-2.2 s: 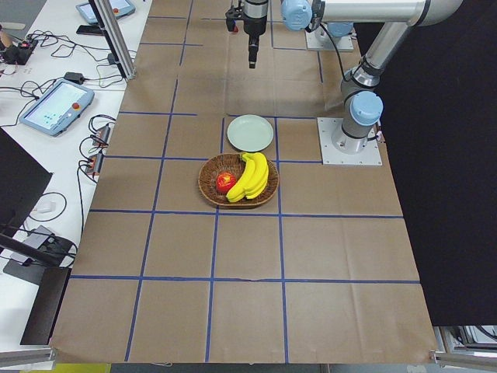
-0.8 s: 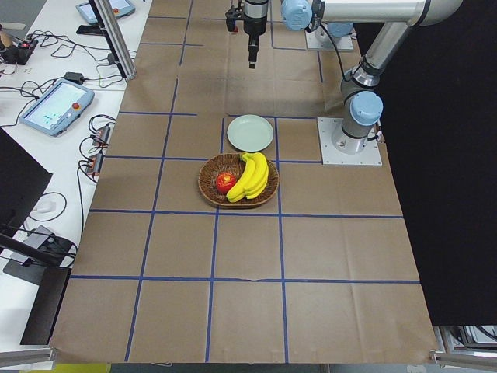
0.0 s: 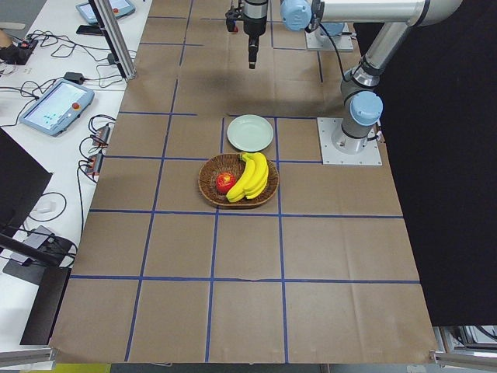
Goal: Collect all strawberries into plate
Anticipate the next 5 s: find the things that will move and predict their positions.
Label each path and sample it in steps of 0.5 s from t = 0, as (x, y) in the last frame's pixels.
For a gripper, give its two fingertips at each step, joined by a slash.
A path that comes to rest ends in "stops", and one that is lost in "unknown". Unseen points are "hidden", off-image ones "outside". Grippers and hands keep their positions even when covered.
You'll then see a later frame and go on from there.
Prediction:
red strawberry: (235, 30) (235, 30) (235, 30) (236, 31) (235, 32) (235, 33) (234, 37) (239, 62) (241, 77) (241, 80) (241, 81)
robot's right gripper: (241, 1)/outside (236, 22)/(236, 13) (234, 32)/(233, 23) (237, 33)/(237, 25) (237, 32)/(237, 28) (234, 26)/(234, 23) (232, 31)/(233, 28) (237, 64)/(238, 60) (243, 79)/(243, 75) (240, 78)/(242, 70) (241, 50)/(244, 39)

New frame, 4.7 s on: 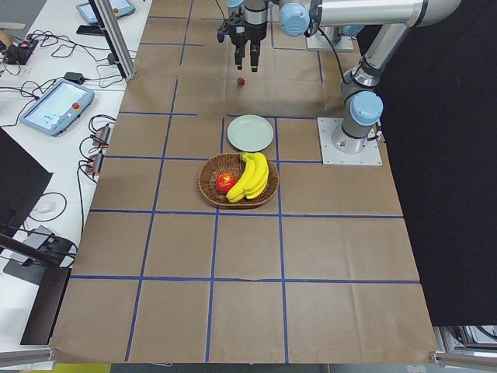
red strawberry: (241, 81) (241, 81) (241, 81) (241, 81) (241, 81) (241, 81) (240, 81) (240, 82) (243, 100) (246, 118) (240, 131)
red strawberry: hidden hidden hidden hidden hidden hidden hidden hidden hidden (252, 35) (243, 43)
robot's left gripper: (255, 71)/(256, 56) (249, 79)/(249, 64) (235, 79)/(236, 64) (234, 83)/(235, 69) (239, 85)/(239, 71) (241, 87)/(239, 73) (242, 87)/(240, 76) (241, 83)/(240, 78) (239, 91)/(239, 86) (247, 124)/(248, 118) (248, 137)/(250, 128)
robot's right gripper: (240, 71)/(242, 60) (245, 28)/(248, 17) (255, 15)/(256, 5) (257, 30)/(258, 20) (254, 37)/(255, 27) (252, 44)/(254, 35) (254, 46)/(256, 36) (255, 46)/(256, 39) (254, 43)/(255, 39) (251, 37)/(251, 34) (242, 40)/(243, 36)

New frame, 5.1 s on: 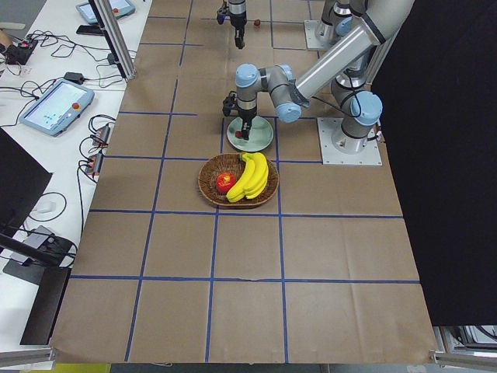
red strawberry: (241, 45) hidden hidden (249, 89) (251, 91) (252, 93) (252, 94) (250, 98) (246, 105) (243, 112) (243, 117)
robot's left gripper: (247, 138)/(250, 127) (244, 138)/(247, 122) (242, 132)/(245, 117) (239, 117)/(241, 102) (243, 94)/(242, 78) (248, 94)/(247, 80) (250, 100)/(249, 86) (251, 100)/(250, 88) (250, 96)/(250, 92) (240, 104)/(240, 99) (244, 129)/(245, 123)
robot's right gripper: (241, 48)/(242, 44) (242, 74)/(243, 70) (243, 80)/(244, 75) (238, 72)/(241, 61) (239, 35)/(241, 24) (249, 14)/(249, 4) (255, 8)/outside (256, 10)/(255, 1) (254, 22)/(254, 14) (257, 26)/(257, 17) (259, 27)/(259, 20)

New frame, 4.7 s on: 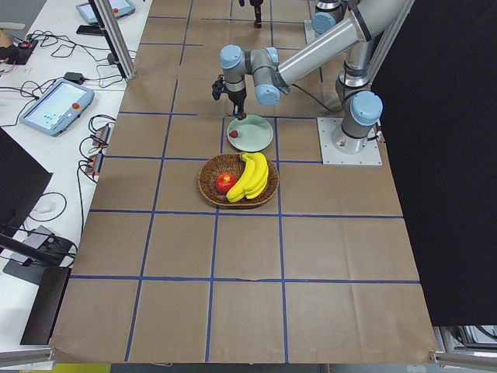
red strawberry: (257, 24) (252, 18) (247, 11) (242, 18) (240, 39) (244, 60) (248, 78) stops
robot's left gripper: (240, 116)/(241, 111) (247, 135)/(248, 129) (248, 139)/(250, 127) (246, 139)/(248, 123) (241, 132)/(244, 116) (236, 119)/(240, 103) (236, 113)/(240, 98) (236, 111)/(240, 96) (239, 104)/(242, 89) (246, 88)/(248, 74) (246, 83)/(248, 70)
robot's right gripper: (259, 27)/(259, 18) (259, 26)/(259, 22) (254, 19)/(253, 15) (243, 14)/(244, 11) (243, 44)/(243, 40) (248, 72)/(249, 69) (249, 79)/(250, 74) (243, 75)/(246, 64) (241, 42)/(243, 32) (247, 9)/outside outside

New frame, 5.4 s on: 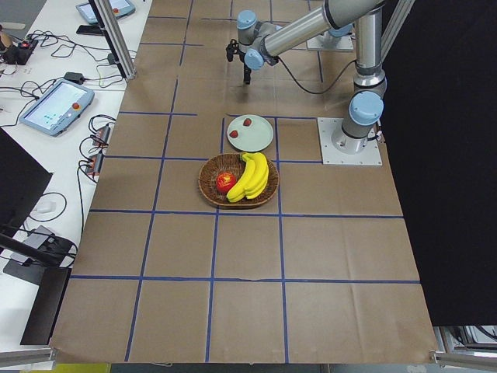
red strawberry: (248, 78) (247, 79) (247, 80) (246, 94) (245, 112) (252, 129) (255, 137) (256, 140) (257, 143) stops
robot's left gripper: (248, 84)/(249, 71) (248, 85)/(249, 75) (248, 82)/(248, 78) (239, 84)/(240, 79) (245, 114)/(247, 109) (255, 135)/(257, 130) (255, 139)/(258, 129) (248, 132)/(251, 117) (239, 91)/(241, 77) (240, 56)/(245, 44) (233, 55)/(239, 43)

